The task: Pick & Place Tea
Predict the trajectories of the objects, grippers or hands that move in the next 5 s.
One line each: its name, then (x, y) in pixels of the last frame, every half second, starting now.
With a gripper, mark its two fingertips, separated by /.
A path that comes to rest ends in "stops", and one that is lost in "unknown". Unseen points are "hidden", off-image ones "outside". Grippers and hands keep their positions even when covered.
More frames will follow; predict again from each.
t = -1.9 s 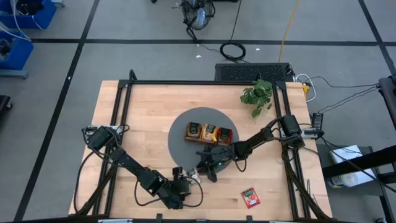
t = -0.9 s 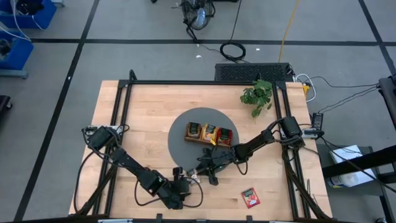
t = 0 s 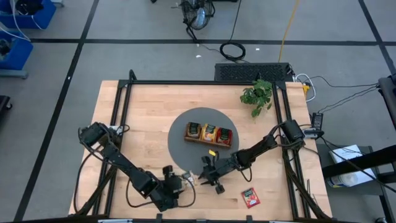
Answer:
beige tea packet: (187, 179) (186, 180) (185, 181) (186, 181) (187, 181) (188, 182) (186, 186) (190, 183) hidden hidden (194, 174)
robot's left gripper: (183, 181)/(185, 191) (177, 171)/(181, 179) (178, 173)/(183, 181) (180, 179)/(184, 187) (183, 178)/(187, 186) (187, 183)/(187, 184) (188, 190)/(188, 190) (193, 186)/(193, 186) (195, 181)/(195, 181) (195, 180)/(195, 181) (192, 185)/(191, 195)
robot's right gripper: (199, 184)/(197, 179) (193, 185)/(192, 184) (192, 187)/(192, 187) (193, 185)/(193, 185) (193, 184)/(193, 184) (193, 184)/(193, 184) (199, 187)/(197, 182) (201, 184)/(199, 177) (200, 182)/(199, 178) (200, 180)/(200, 180) (200, 177)/(200, 177)

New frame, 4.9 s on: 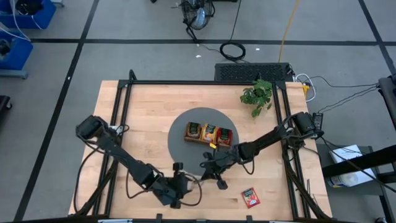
beige tea packet: (194, 181) (194, 145) (194, 132) stops
red tea packet: (251, 198) (251, 198) (251, 198) (251, 198) (251, 198) (251, 198) (251, 198) (248, 198) (238, 197) (218, 181) (218, 177)
robot's left gripper: (194, 181)/(193, 190) (179, 192)/(179, 203) (175, 194)/(175, 203) (176, 192)/(176, 202) (176, 191)/(176, 201) (181, 182)/(182, 192) (207, 181)/(205, 191) (211, 175)/(210, 185) (208, 173)/(209, 182) (206, 173)/(208, 180) (207, 171)/(209, 178)
robot's right gripper: (201, 180)/(201, 180) (197, 147)/(197, 147) (197, 128)/(197, 128) (196, 130)/(196, 130) (196, 132)/(196, 127) (224, 138)/(224, 132) (252, 188)/(252, 187) (255, 204)/(255, 204) (241, 195)/(241, 195) (220, 180)/(220, 180) (222, 181)/(222, 181)

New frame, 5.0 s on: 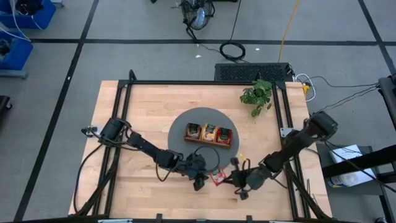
red tea packet: (218, 177) (217, 177) (216, 177) (216, 176) (212, 177) (209, 178) (207, 179) (208, 184) hidden hidden hidden
robot's left gripper: (207, 171)/(209, 178) (206, 167)/(209, 174) (205, 169)/(208, 176) (204, 172)/(207, 179) (204, 172)/(207, 178) (202, 174)/(205, 180) (203, 176)/(204, 179) (206, 178)/(206, 178) (211, 181)/(211, 181) (213, 176)/(213, 176) (213, 175)/(213, 175)
robot's right gripper: (222, 181)/(222, 181) (228, 182)/(228, 182) (224, 180)/(224, 180) (223, 182)/(223, 182) (220, 178)/(220, 178) (219, 178)/(219, 178) (219, 178)/(219, 178) (219, 182)/(218, 182) (223, 187)/(222, 183) (220, 179)/(219, 169) (219, 173)/(219, 173)

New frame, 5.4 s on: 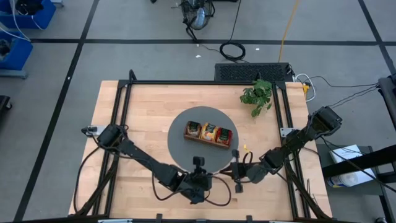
red tea packet: (213, 175) (219, 167) (225, 143) (224, 136) (224, 136) (224, 136) (224, 136) (224, 135) (225, 133) stops
robot's left gripper: (213, 174)/(213, 176) (206, 170)/(206, 181) (189, 174)/(189, 180) (189, 177)/(189, 178) (188, 169)/(188, 170) (173, 139)/(173, 139) (174, 134)/(174, 134) (179, 132)/(179, 133) (184, 139)/(184, 139) (185, 139)/(185, 139) (181, 138)/(181, 139)
robot's right gripper: (219, 172)/(219, 172) (220, 167)/(220, 167) (227, 144)/(227, 144) (227, 139)/(227, 139) (227, 144)/(227, 142) (226, 145)/(227, 140) (227, 152)/(227, 152) (224, 154)/(224, 154) (229, 145)/(229, 145) (227, 147)/(227, 147) (233, 149)/(233, 149)

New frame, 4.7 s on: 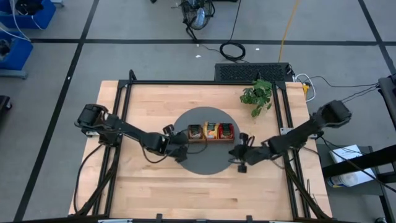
robot's left gripper: (184, 140)/(184, 140) (179, 136)/(179, 137) (164, 139)/(164, 139) (155, 141)/(155, 141) stops
robot's right gripper: (227, 151)/(227, 151) (243, 147)/(243, 147) (252, 141)/(252, 141) (253, 138)/(253, 138) (248, 135)/(248, 135) stops

